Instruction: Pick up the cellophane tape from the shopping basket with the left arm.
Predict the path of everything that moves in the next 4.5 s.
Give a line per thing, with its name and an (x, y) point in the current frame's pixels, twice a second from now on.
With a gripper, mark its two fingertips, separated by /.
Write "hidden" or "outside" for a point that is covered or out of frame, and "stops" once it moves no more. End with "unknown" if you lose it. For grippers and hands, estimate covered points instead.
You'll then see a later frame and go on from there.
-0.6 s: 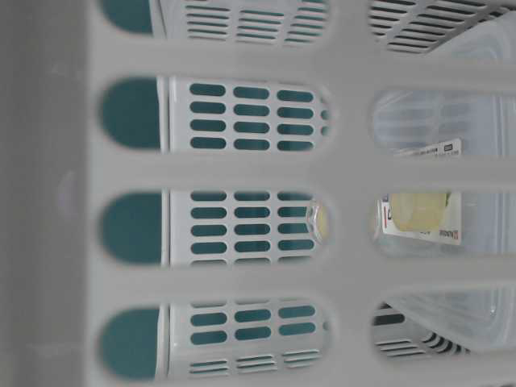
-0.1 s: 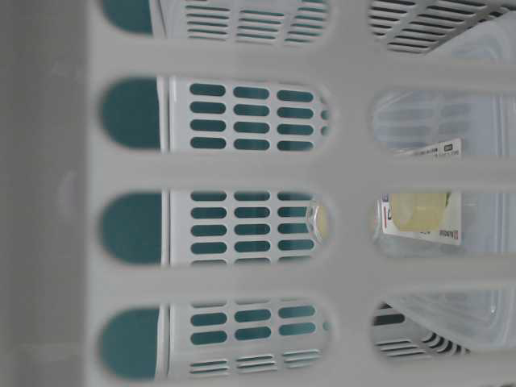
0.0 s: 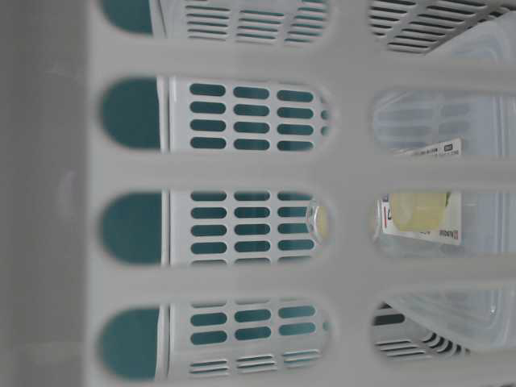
yellowish cellophane tape roll: (418, 201) (418, 201) (418, 201) (419, 201) (428, 202) (424, 200) (152, 178) hidden hidden (106, 206)
black robot gripper: outside outside outside (415, 196)/(389, 187) (464, 203)/(438, 193) (457, 198)/(442, 193) (159, 181)/(151, 176) outside outside outside

